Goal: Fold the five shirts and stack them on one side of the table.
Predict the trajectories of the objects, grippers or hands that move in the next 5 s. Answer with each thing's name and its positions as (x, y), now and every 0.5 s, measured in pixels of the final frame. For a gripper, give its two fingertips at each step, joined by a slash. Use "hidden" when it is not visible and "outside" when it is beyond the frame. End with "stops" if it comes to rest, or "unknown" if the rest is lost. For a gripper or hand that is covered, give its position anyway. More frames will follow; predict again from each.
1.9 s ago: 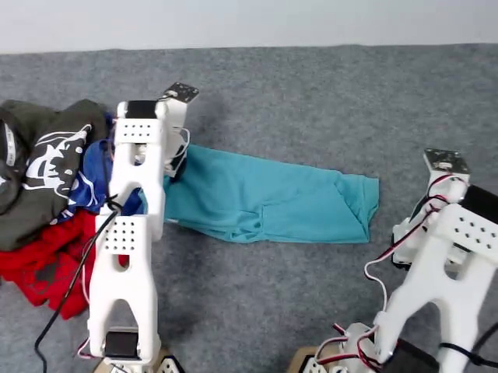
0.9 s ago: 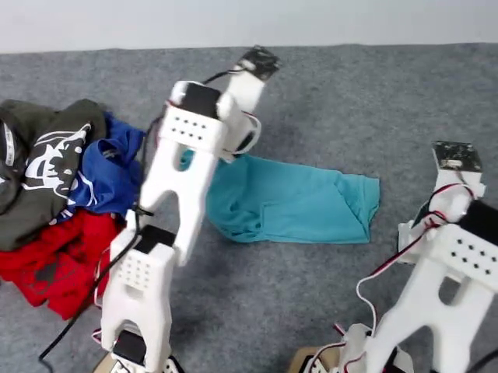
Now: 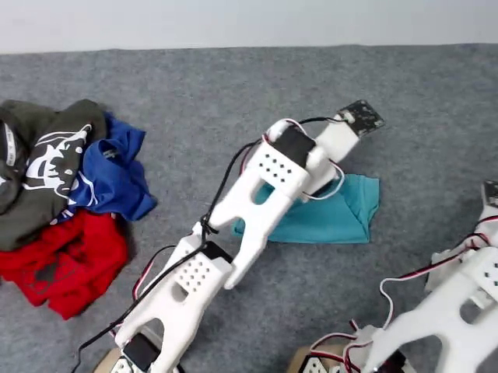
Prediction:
left gripper: (308, 187)/(313, 191) (327, 190)/(331, 194) (324, 182)/(329, 186) (322, 175)/(327, 179) (320, 167)/(325, 172) (308, 194)/(314, 196) (297, 221)/(303, 221) (306, 220)/(312, 220) (327, 227)/(332, 228) (326, 223)/(332, 225) (305, 216)/(311, 218)
right gripper: (443, 293)/(449, 295) (443, 293)/(449, 295) (441, 295)/(447, 297) (439, 296)/(445, 298) (437, 298)/(443, 300) (437, 297)/(443, 299) (438, 296)/(444, 299) (438, 296)/(444, 298) (438, 296)/(444, 298) (437, 294)/(443, 296) (429, 281)/(435, 284)

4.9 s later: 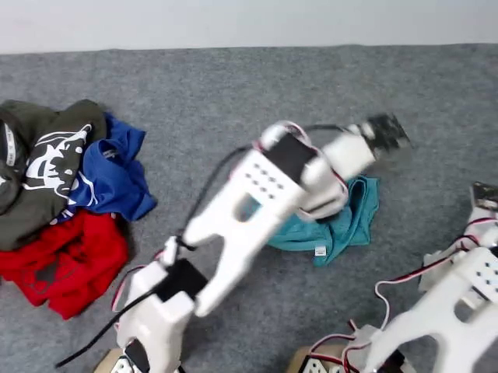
left gripper: (322, 217)/(328, 219) (237, 210)/(243, 213) (164, 214)/(170, 217) (148, 254)/(154, 256) (146, 264)/(153, 267) (148, 262)/(154, 265) stops
right gripper: (436, 291)/(442, 294) (400, 241)/(408, 243) (368, 197)/(379, 198) (352, 179)/(376, 181) (348, 185)/(378, 186) (352, 186)/(376, 187) (354, 185)/(374, 187) (353, 187)/(368, 188) (353, 190)/(362, 191) (360, 186)/(367, 187) (374, 176)/(380, 178)

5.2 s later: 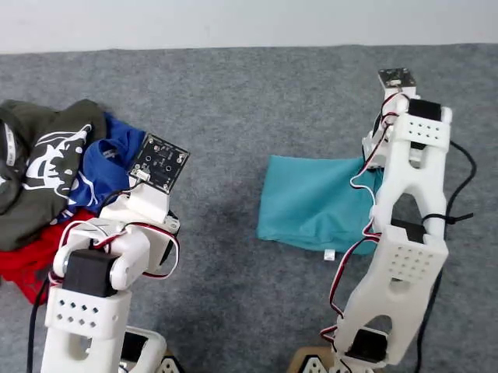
right gripper: (379, 173)/(385, 174) (371, 181)/(380, 182) (363, 189)/(374, 191) (353, 219)/(364, 220) (356, 243)/(366, 244) (350, 236)/(360, 238) (345, 227)/(355, 229) (348, 224)/(358, 226) (351, 216)/(362, 218) (354, 214)/(364, 216) (351, 227)/(361, 229)

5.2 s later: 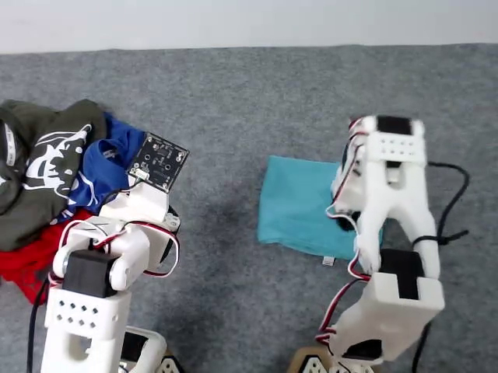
teal shirt: (321, 207) (321, 211) (319, 211) (317, 211) (315, 211) (315, 211) (315, 211) (315, 211) (316, 210) (317, 204) (314, 194)
left gripper: (150, 261)/(156, 263) (145, 260)/(151, 262) (135, 259)/(141, 261) (123, 257)/(129, 259) (115, 256)/(122, 258) (114, 258)/(120, 260) (114, 270)/(121, 271) (118, 269)/(124, 270) (123, 266)/(130, 267) stops
right gripper: (349, 232)/(359, 234) (330, 245)/(340, 246) (305, 242)/(314, 241) (278, 236)/(287, 233) (263, 228)/(272, 224) (289, 217)/(299, 214) (346, 222)/(357, 223) (357, 216)/(375, 220) (350, 218)/(379, 223) (350, 208)/(378, 213) (351, 194)/(376, 192)

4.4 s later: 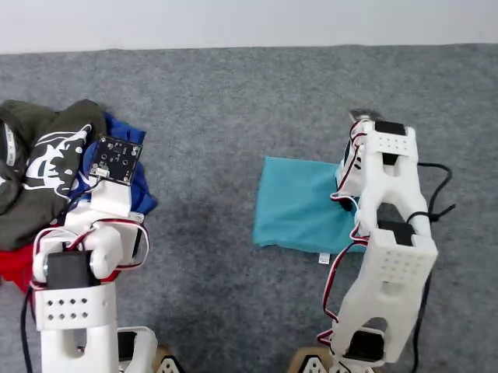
teal shirt: (317, 206) (315, 196) (312, 185) (310, 176) (311, 172) (312, 168) stops
left gripper: (124, 263)/(131, 265) (124, 263)/(131, 265) (124, 263)/(131, 264) (124, 263)/(131, 264) (124, 263)/(131, 265) (124, 263)/(131, 265) (123, 263)/(130, 265) (120, 263)/(126, 265) (116, 263)/(122, 265) (107, 262)/(113, 263) (98, 261)/(105, 262)
right gripper: (349, 211)/(378, 218) (351, 197)/(377, 196) (353, 182)/(375, 174) (355, 168)/(374, 155) (357, 157)/(376, 143) (359, 146)/(379, 132) (358, 138)/(379, 126) (350, 142)/(372, 140) (342, 145)/(365, 154) (329, 138)/(355, 144) (316, 130)/(345, 134)

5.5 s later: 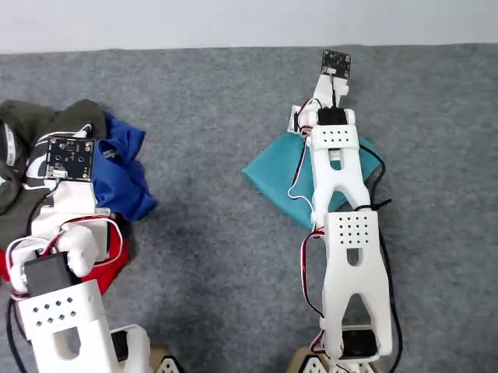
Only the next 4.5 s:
teal shirt: (313, 168) (313, 166) (313, 166) (313, 166) (313, 166) (313, 166) (318, 165) (357, 177) (437, 206) (495, 223)
right gripper: (312, 144)/(342, 147) (314, 129)/(342, 133) (328, 123)/(357, 132) (318, 163)/(354, 182) (314, 177)/(351, 201) (314, 177)/(341, 195) (328, 177)/(336, 182) (369, 188)/(376, 193) (451, 214)/(456, 220) (496, 239)/(496, 245)

